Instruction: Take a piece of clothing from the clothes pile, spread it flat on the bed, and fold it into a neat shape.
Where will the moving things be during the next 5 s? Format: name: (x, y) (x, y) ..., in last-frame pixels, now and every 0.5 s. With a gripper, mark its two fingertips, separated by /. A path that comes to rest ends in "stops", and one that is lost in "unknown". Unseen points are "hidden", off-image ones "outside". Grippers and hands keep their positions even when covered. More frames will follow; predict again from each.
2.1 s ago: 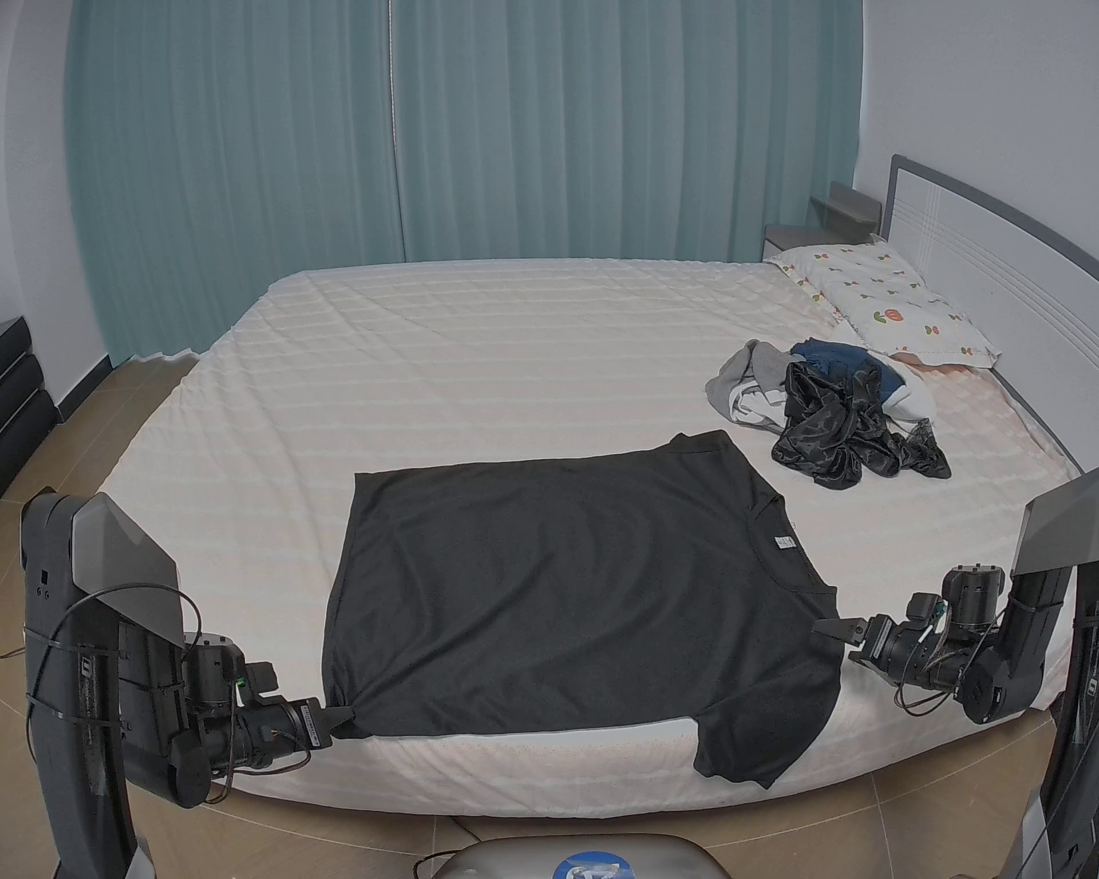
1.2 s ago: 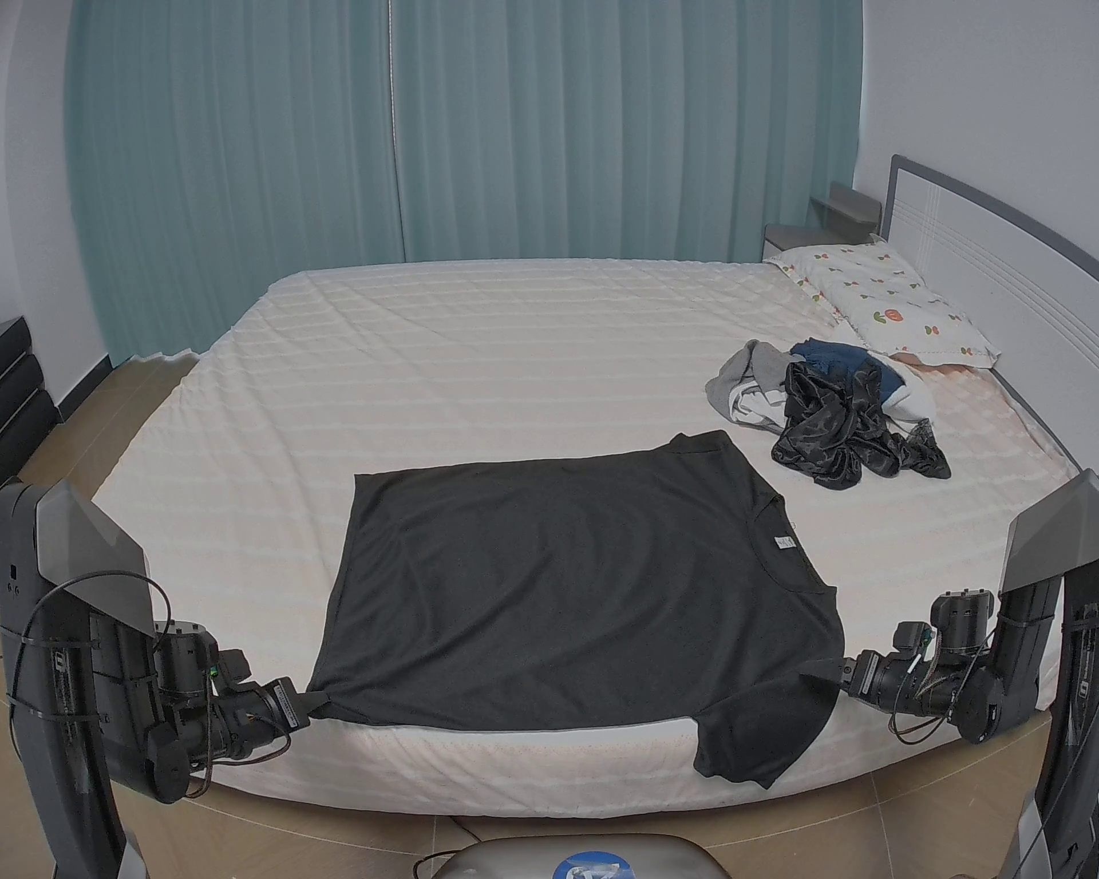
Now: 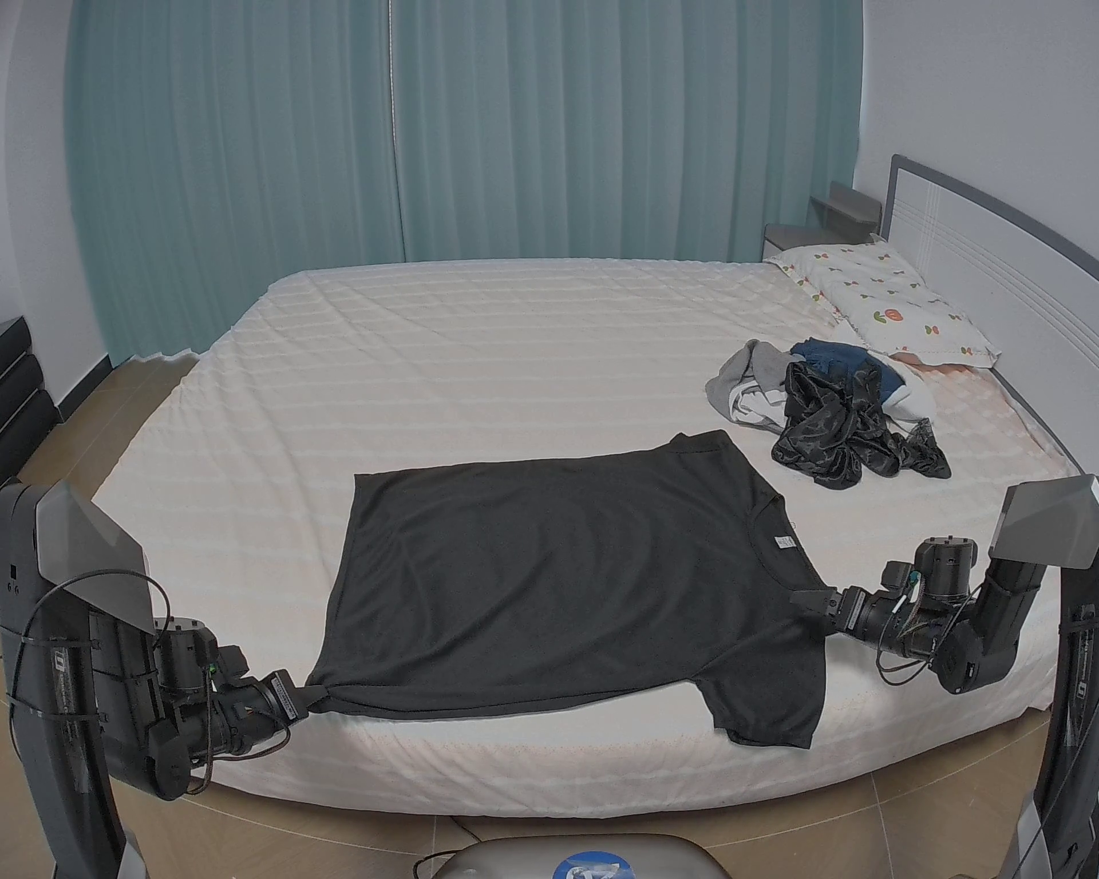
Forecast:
black T-shirt: (579, 587) (579, 587) (579, 587) (579, 588) (582, 592) (582, 603) (581, 617) (579, 631) (577, 647) (575, 617) (574, 609)
robot's left gripper: (322, 691)/(325, 689) (322, 692)/(325, 690) (322, 693)/(325, 692) (321, 692)/(324, 691) (313, 686)/(315, 685) (292, 693)/(295, 692) (279, 709)/(283, 709) (273, 741)/(277, 742) (264, 742)/(269, 743) (268, 678)/(272, 678) (283, 644)/(287, 643)
robot's right gripper: (802, 591)/(841, 613) (816, 636)/(851, 657) (794, 662)/(832, 677) (804, 671)/(806, 672) (827, 677)/(829, 678) (846, 706)/(848, 706) (853, 741)/(856, 741) (869, 746)/(872, 746) (876, 750)/(878, 750) (871, 669)/(873, 669) (849, 615)/(851, 616)

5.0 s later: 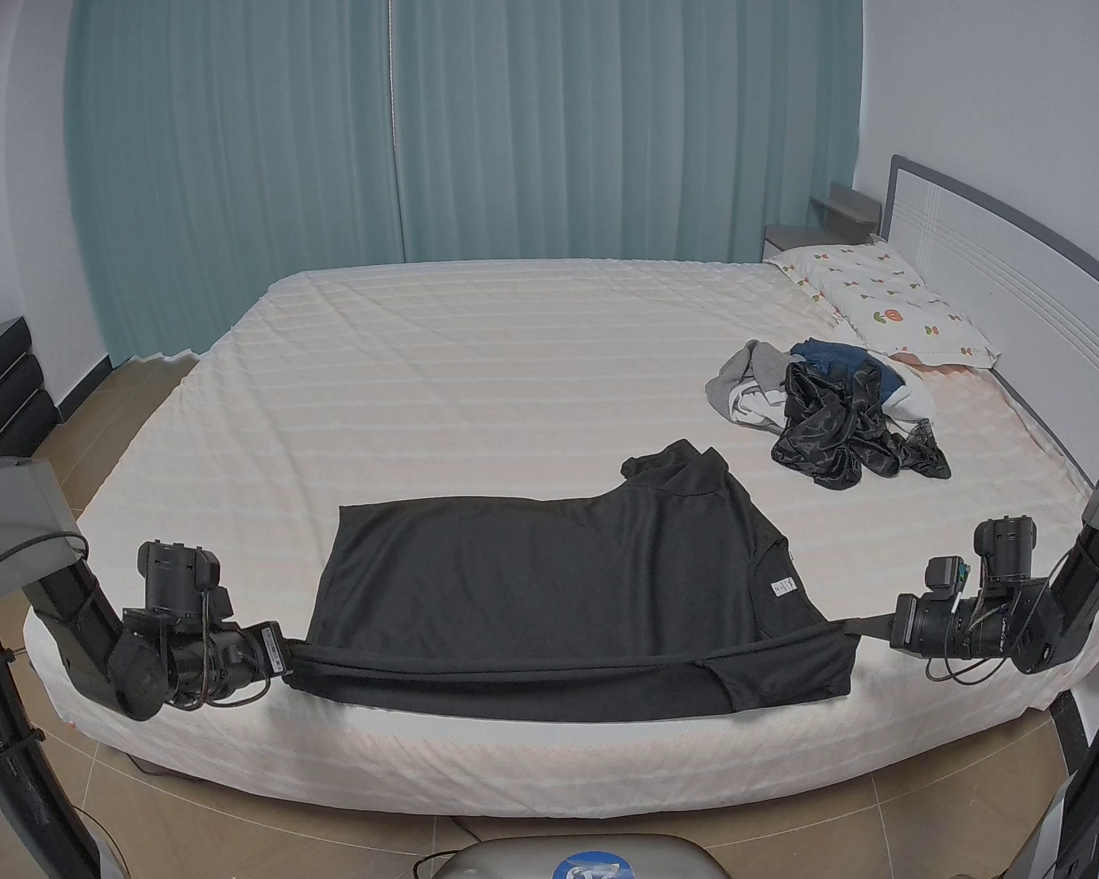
black T-shirt: (574, 609) (574, 607) (573, 603) (572, 599) (572, 597) (572, 615) (573, 645) (575, 656) stops
robot's left gripper: (283, 644)/(287, 643) (278, 655)/(282, 654) (292, 625)/(296, 623) (315, 608)/(318, 605) (292, 620)/(339, 567) (288, 630)/(327, 565) (308, 663)/(353, 601) (309, 685)/(365, 632) (283, 643)/(335, 586) (322, 671)/(381, 617) (365, 712)/(428, 663)
robot's right gripper: (849, 615)/(851, 616) (851, 611)/(852, 612) (839, 601)/(841, 602) (817, 598)/(820, 599) (806, 580)/(842, 608) (832, 556)/(857, 601) (816, 583)/(843, 626) (808, 593)/(837, 635) (807, 596)/(836, 637) stops

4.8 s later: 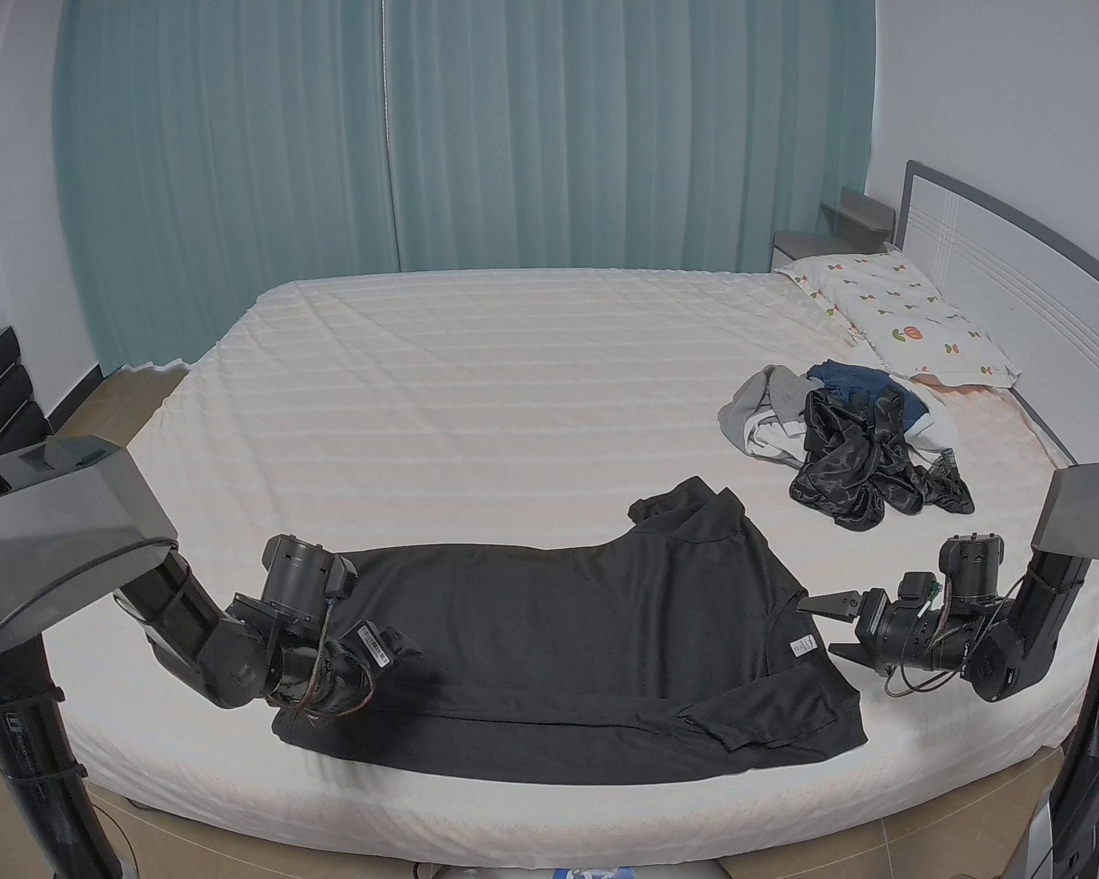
robot's left gripper: (358, 705)/(420, 654) (367, 707)/(430, 659) (356, 650)/(405, 593) (328, 636)/(375, 576) (325, 626)/(366, 561) (307, 632)/(348, 571) (298, 644)/(339, 590) (298, 651)/(338, 598) stops
robot's right gripper: (803, 600)/(832, 641) (801, 603)/(831, 643) (797, 604)/(827, 644) (795, 588)/(828, 628) (690, 610)/(744, 639) (739, 614)/(792, 630) (774, 655)/(821, 654) (769, 676)/(814, 670) (802, 673)/(804, 672) (814, 631)/(816, 631) (813, 632)/(815, 632)

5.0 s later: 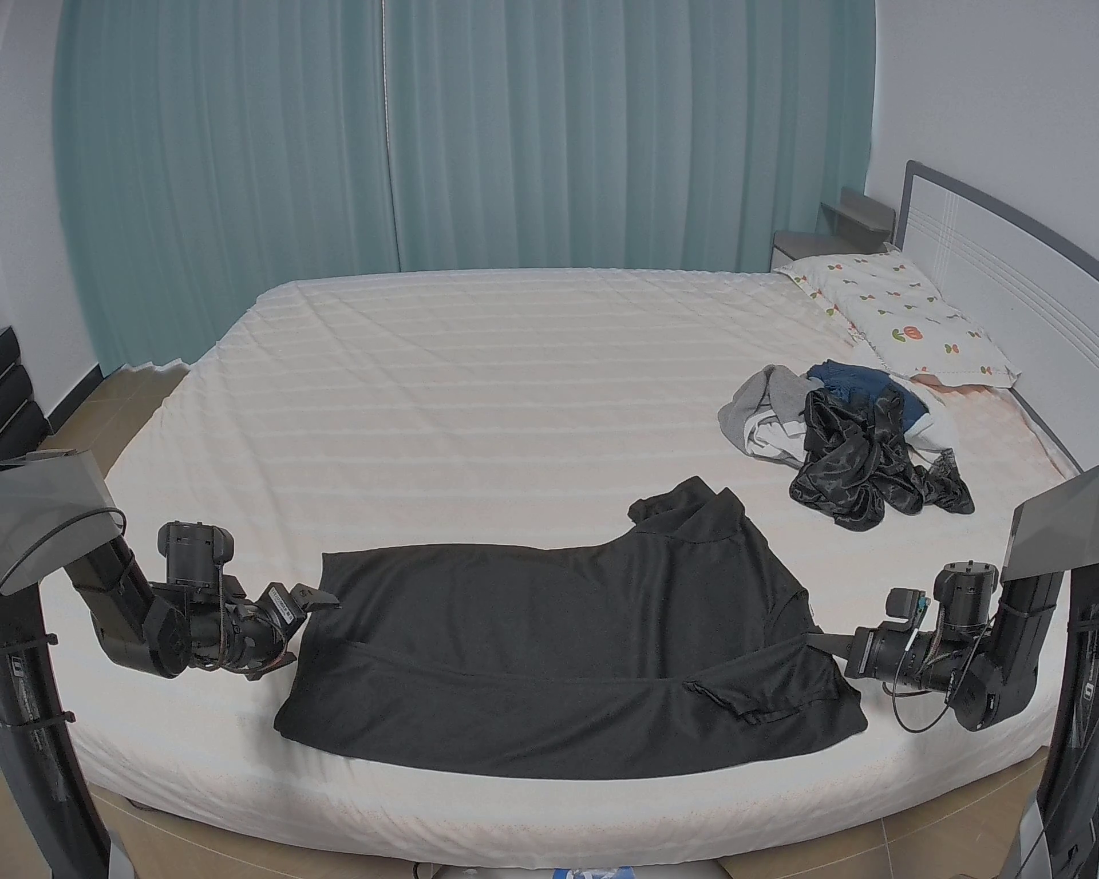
robot's left gripper: (295, 653)/(336, 602) (297, 649)/(339, 599) (306, 637)/(309, 634) (292, 636)/(303, 627) (296, 629)/(341, 583) (318, 637)/(366, 599) (321, 651)/(370, 616) (334, 644)/(337, 642) (321, 641)/(324, 639) (290, 640)/(293, 638) (275, 677)/(278, 676)
robot's right gripper: (813, 632)/(815, 632) (810, 637)/(812, 637) (809, 640)/(811, 640) (810, 638)/(812, 638) (808, 640)/(810, 640) (807, 641)/(809, 641) (807, 641)/(809, 641) (808, 641)/(810, 641) (815, 639)/(817, 639) (830, 629)/(832, 629) (841, 629)/(842, 629)

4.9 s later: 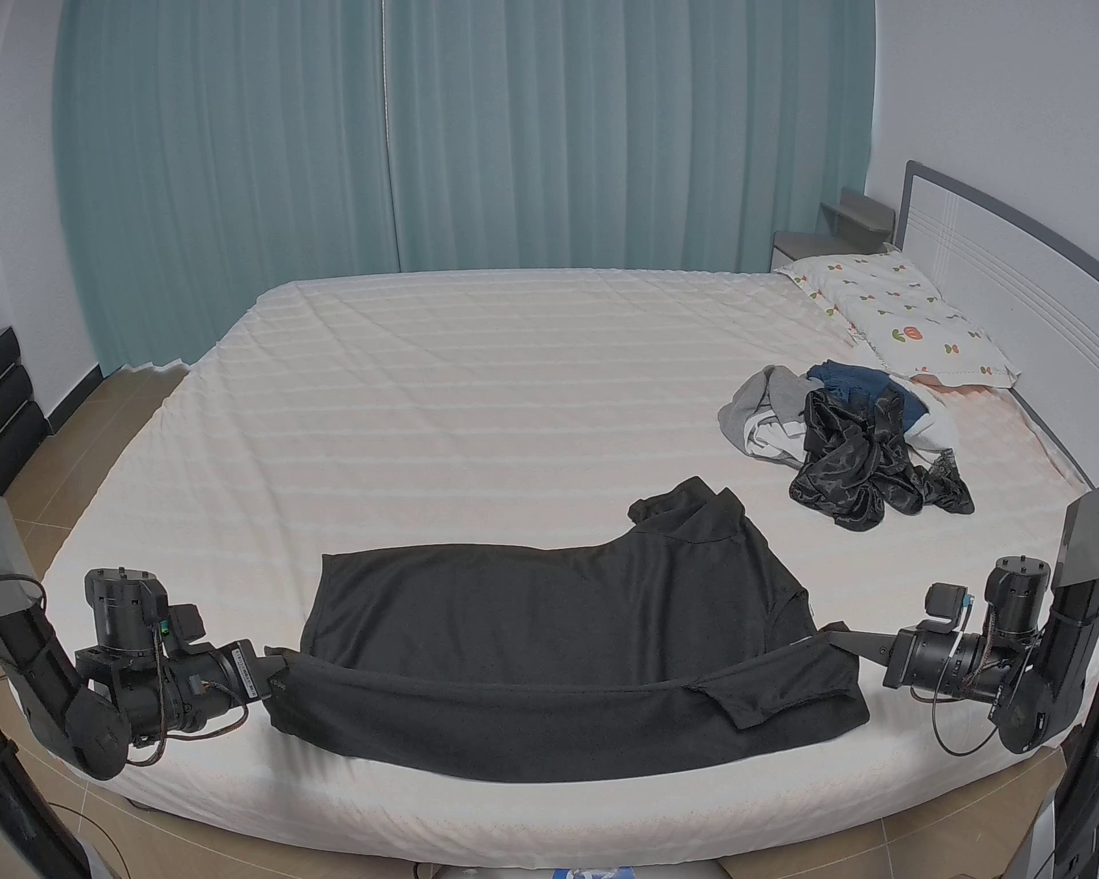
black T-shirt: (575, 654) (575, 657) (575, 655) (574, 653) (574, 652) (574, 652) (574, 648) (574, 631) stops
robot's left gripper: (277, 667)/(281, 665) (265, 698)/(268, 697) (274, 684)/(277, 683) (296, 659)/(299, 657) (311, 673)/(315, 671) (288, 689)/(341, 653) (291, 676)/(335, 631) stops
robot's right gripper: (838, 630)/(840, 630) (847, 640)/(849, 639) (835, 644)/(837, 643) (812, 637)/(814, 636) (795, 630)/(797, 630) (785, 606)/(821, 620) (790, 596)/(826, 628) (761, 640)/(792, 693) (746, 632)/(778, 684) (761, 654)/(765, 660) (767, 648)/(769, 650)

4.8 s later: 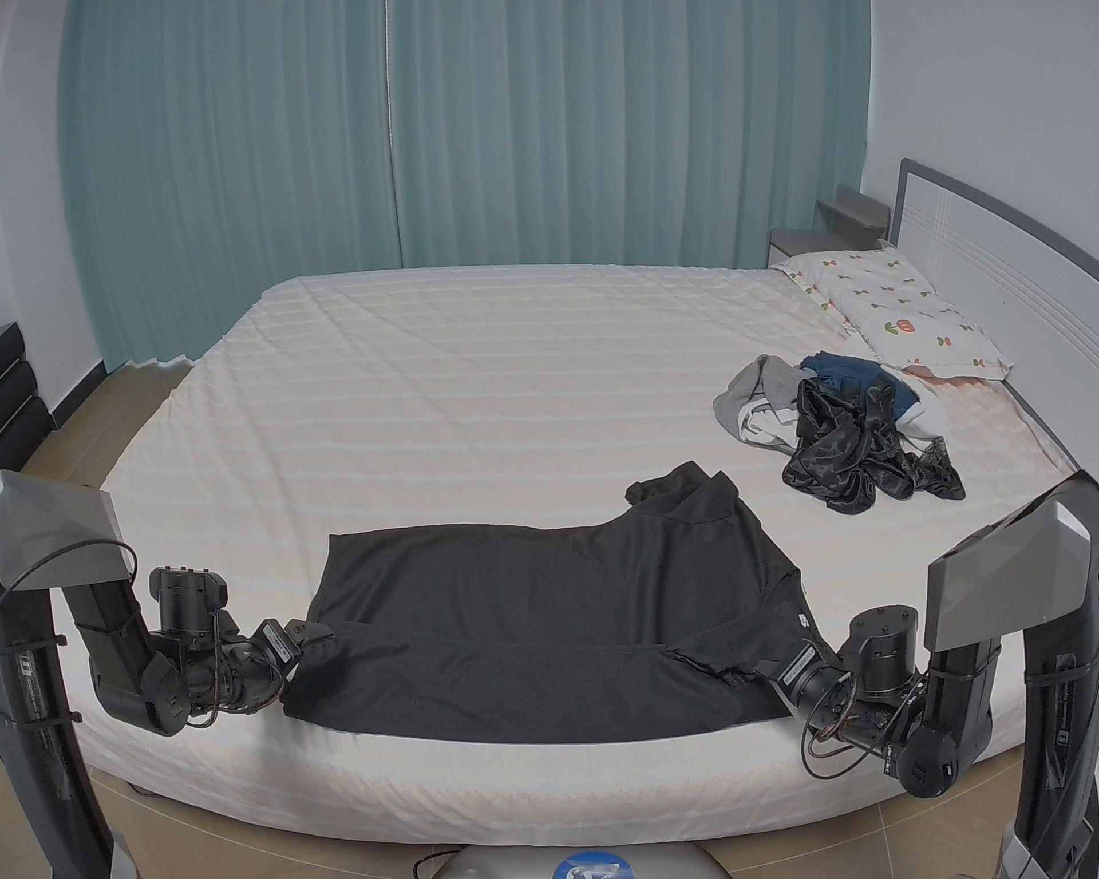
robot's right gripper: (763, 658)/(765, 661) (752, 645)/(775, 677) (735, 622)/(769, 673) (750, 642)/(752, 645) (761, 637)/(763, 639) (766, 674)/(768, 676) (768, 647)/(816, 685) (775, 601)/(816, 639) (768, 609)/(804, 637) (798, 622)/(800, 624) (793, 614)/(809, 629)

